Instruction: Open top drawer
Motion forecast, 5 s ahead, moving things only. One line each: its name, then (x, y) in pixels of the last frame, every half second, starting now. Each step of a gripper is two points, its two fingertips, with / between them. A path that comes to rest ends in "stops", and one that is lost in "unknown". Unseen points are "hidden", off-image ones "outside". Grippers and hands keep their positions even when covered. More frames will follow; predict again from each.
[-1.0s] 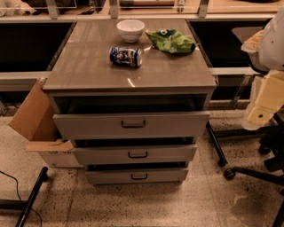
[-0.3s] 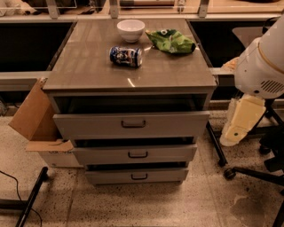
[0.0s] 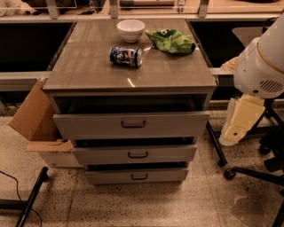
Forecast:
grey drawer with black handle: (131, 119) (131, 119) (131, 119) (131, 119) (131, 119) (131, 119) (131, 119) (131, 120) (131, 121) (132, 131) (131, 136)
white robot gripper with yellow fingers: (221, 68)/(225, 143) (197, 89)/(206, 158) (180, 106)/(188, 168) (177, 107)/(186, 168) (173, 109)/(185, 163) (171, 107)/(182, 157) (170, 108)/(179, 152) (169, 111)/(176, 147) (168, 113)/(173, 142) (174, 133)/(177, 150) (176, 142)/(178, 156)

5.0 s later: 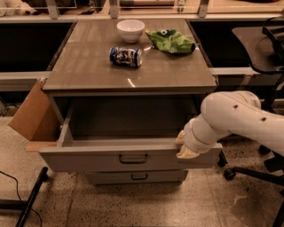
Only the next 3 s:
white robot gripper with yellow fingers: (176, 142)/(178, 156) (176, 145)/(178, 159) (176, 146)/(178, 160) (176, 146)/(178, 160) (175, 146)/(177, 160) (176, 135)/(185, 173) (184, 115)/(202, 172)

